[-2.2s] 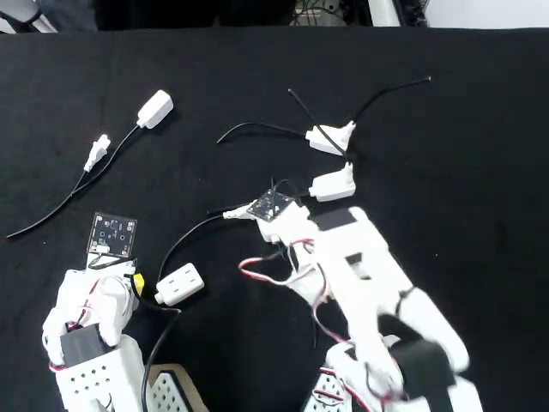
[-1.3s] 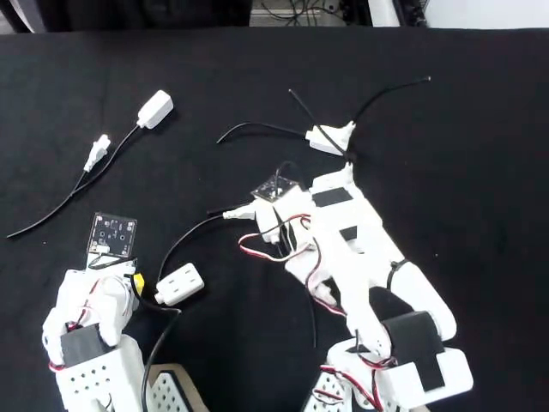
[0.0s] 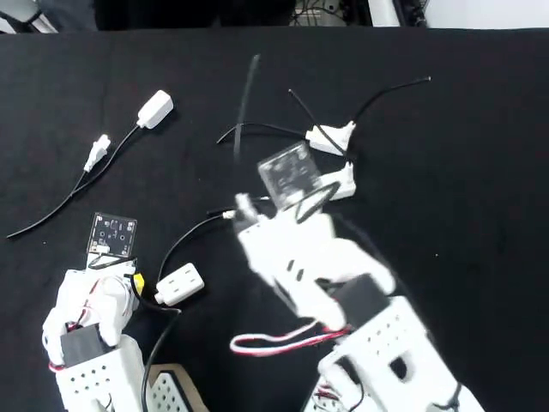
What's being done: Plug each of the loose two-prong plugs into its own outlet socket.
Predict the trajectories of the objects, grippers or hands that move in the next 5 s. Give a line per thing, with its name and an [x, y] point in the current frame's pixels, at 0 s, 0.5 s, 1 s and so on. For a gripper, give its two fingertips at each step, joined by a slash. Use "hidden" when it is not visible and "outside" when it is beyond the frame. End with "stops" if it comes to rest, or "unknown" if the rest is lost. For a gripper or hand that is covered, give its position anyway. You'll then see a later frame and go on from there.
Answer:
white two-prong plug with black cord: [244, 207] [203, 201] [184, 219] [183, 234] [182, 250] hidden hidden hidden hidden hidden hidden
white outlet socket with black cord: [179, 285] [179, 285] [184, 285] [184, 285] [184, 286] [184, 286] [186, 286] [188, 287] [200, 278] [229, 253] [257, 229]
white two-prong plug with black cord: [240, 212] [240, 212] [240, 212] [240, 212] [240, 212] [240, 212] [240, 212] [240, 212] [245, 210] [256, 204] [268, 198]
left gripper: [120, 276]/[138, 277] [120, 276]/[138, 277] [140, 251]/[173, 255] [136, 243]/[171, 244] [132, 234]/[169, 233] [117, 258]/[142, 258] [105, 271]/[125, 272] [102, 272]/[122, 273] [101, 270]/[121, 271] [98, 266]/[119, 267] [95, 262]/[118, 263]
right gripper: [237, 209]/[250, 200] [192, 202]/[208, 191] [172, 223]/[191, 215] [172, 236]/[188, 227] [171, 250]/[184, 240] [181, 268]/[193, 259] [189, 278]/[200, 269] [191, 280]/[202, 271] [203, 270]/[215, 261] [233, 244]/[246, 236] [262, 218]/[277, 211]

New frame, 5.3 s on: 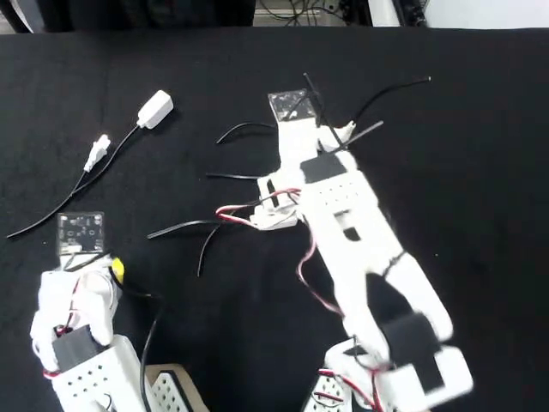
white outlet socket with black cord: [154, 110] [154, 110] [154, 110] [154, 110] [154, 110] hidden hidden hidden hidden hidden [172, 257]
left gripper: [93, 259]/[117, 260] [96, 218]/[131, 223] [112, 183]/[149, 190] [129, 148]/[167, 157] [141, 119]/[178, 130] [135, 117]/[165, 126] [130, 116]/[152, 122] [138, 173]/[159, 182] [146, 230]/[166, 241] [154, 288]/[173, 301] [154, 273]/[174, 285]
right gripper: [280, 203]/[296, 196] [316, 191]/[350, 185] [316, 192]/[351, 187] stops

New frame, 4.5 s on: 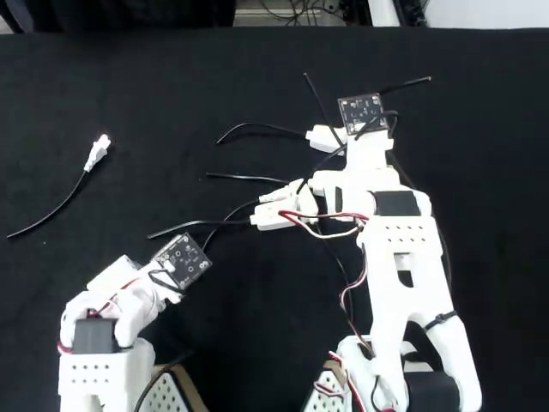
white outlet socket with black cord: hidden [172, 257] [166, 251] [160, 246] [160, 246] [160, 246] [160, 246] [160, 246] [160, 246] [160, 246] hidden
left gripper: [154, 288]/[173, 301] [154, 273]/[174, 285] [143, 251]/[163, 261] [111, 224]/[139, 228] [82, 181]/[122, 181] [85, 154]/[119, 158] [86, 145]/[112, 146] [91, 146]/[103, 148] [97, 144]/[109, 147] [163, 182]/[174, 189] [188, 209]/[201, 218]
right gripper: [317, 194]/[352, 190] [317, 194]/[352, 190] [317, 194]/[352, 190] [317, 194]/[352, 190] [317, 194]/[352, 190] [317, 194]/[352, 190] [317, 194]/[352, 190] [317, 194]/[352, 190] [317, 194]/[352, 190] [317, 194]/[352, 190] [319, 210]/[348, 199]

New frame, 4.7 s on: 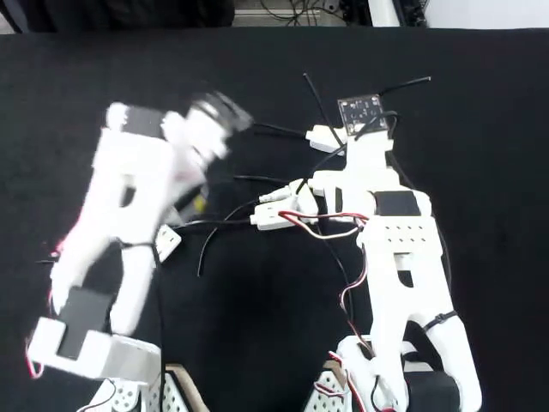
white two-prong plug with black cord: hidden hidden hidden [223, 293] hidden hidden hidden hidden hidden [222, 293] [222, 274]
left gripper: [189, 197]/[201, 206] [188, 216]/[200, 226] [187, 235]/[200, 247] [186, 253]/[200, 267] [133, 267]/[148, 274] [97, 273]/[115, 275] [82, 274]/[101, 272] [73, 278]/[91, 274] [72, 279]/[90, 275] [72, 280]/[91, 276] [74, 271]/[96, 266]
right gripper: [317, 194]/[352, 190] [319, 220]/[346, 206] [321, 247]/[340, 222] [323, 273]/[334, 238] [263, 300]/[259, 267] [226, 314]/[214, 283] [224, 310]/[215, 282] [223, 306]/[218, 285] [222, 306]/[220, 291] [222, 300]/[221, 286] [219, 281]/[221, 267]

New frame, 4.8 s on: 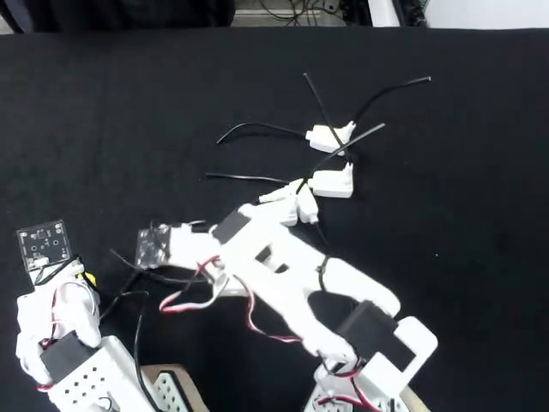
white two-prong plug with black cord: [225, 280] [217, 266] [210, 252] [204, 242] [201, 245] [200, 247] [200, 251] [191, 250] [177, 244] [170, 238] [166, 231]
left gripper: [72, 280]/[91, 276] [77, 257]/[104, 252] [82, 234]/[117, 228] [98, 214]/[138, 207] [137, 210]/[174, 208] [151, 211]/[185, 214] [156, 217]/[191, 223] [125, 234]/[160, 235] [69, 256]/[100, 250] [59, 261]/[89, 254] [61, 262]/[91, 256]
right gripper: [223, 287]/[224, 273] [212, 272]/[217, 257] [201, 257]/[210, 241] [192, 245]/[204, 229] [189, 249]/[201, 233] [192, 254]/[202, 235] [194, 258]/[203, 240] [186, 256]/[195, 242] [171, 250]/[182, 238] [165, 244]/[177, 234] [161, 239]/[173, 228]

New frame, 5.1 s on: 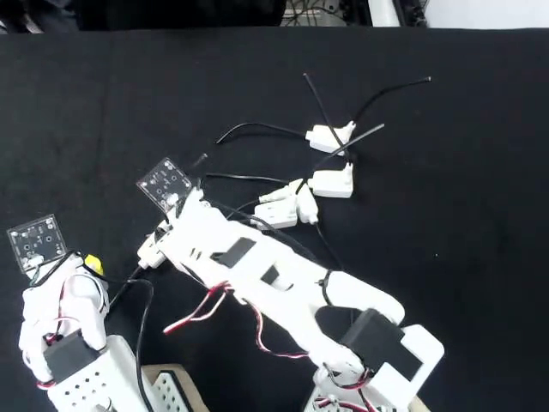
white outlet socket with black cord: [158, 246] [164, 241] [169, 236] [180, 235] [190, 236] stops
white two-prong plug with black cord: [165, 230] hidden hidden hidden [195, 218] stops
left gripper: [61, 262]/[91, 256] [61, 262]/[91, 256] [61, 262]/[91, 256] [80, 256]/[108, 253] [105, 248]/[131, 249] [113, 254]/[133, 256] [123, 263]/[137, 266] [130, 268]/[142, 272] stops
right gripper: [160, 238]/[172, 227] [166, 234]/[178, 224] [172, 231]/[184, 220] [181, 227]/[196, 216] [206, 224]/[226, 210] [271, 235]/[292, 222] [318, 253]/[333, 247] [323, 267]/[336, 262] [323, 274]/[335, 269] stops

